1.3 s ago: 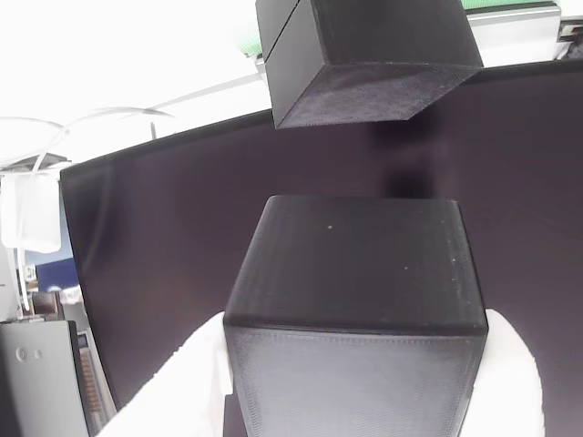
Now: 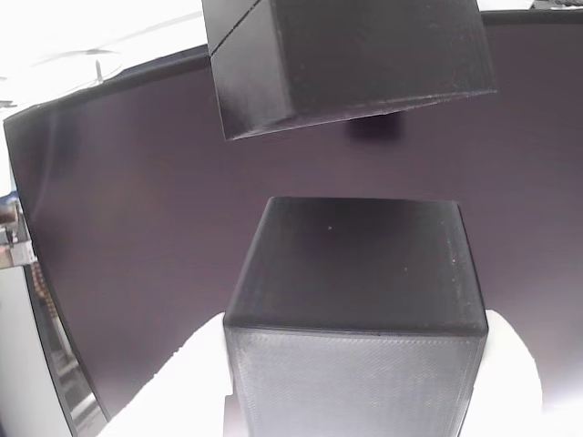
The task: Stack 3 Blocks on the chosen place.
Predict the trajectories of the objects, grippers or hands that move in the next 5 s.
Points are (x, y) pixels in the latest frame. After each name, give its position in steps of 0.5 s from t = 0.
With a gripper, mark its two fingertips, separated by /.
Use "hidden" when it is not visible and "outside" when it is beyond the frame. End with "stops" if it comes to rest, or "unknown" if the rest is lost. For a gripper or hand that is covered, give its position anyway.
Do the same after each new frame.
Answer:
black cube block: (357, 323) (357, 323) (357, 323) (354, 314) (344, 289) (307, 209) (269, 129) (157, 71) (126, 138) (256, 223) (333, 230)
white robot gripper: (233, 313)/(490, 310) (233, 313)/(490, 310) (233, 313)/(490, 310) (233, 313)/(494, 311) (234, 313)/(498, 311) (235, 313)/(498, 311) (237, 313)/(498, 311) (238, 313)/(401, 311) (238, 313)/(287, 315) stops

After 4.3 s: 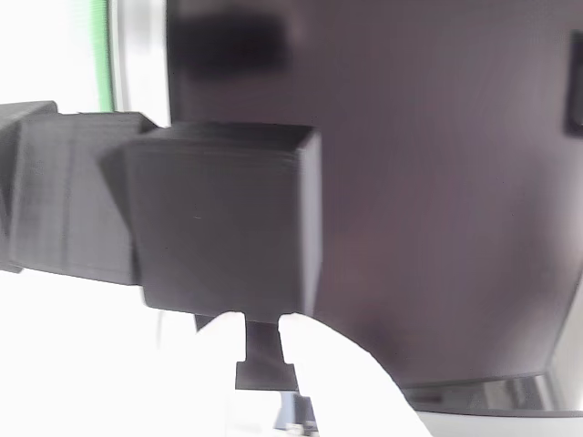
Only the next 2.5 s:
black cube block: (226, 219) (302, 227) (378, 235) (455, 243) (463, 241) (465, 243)

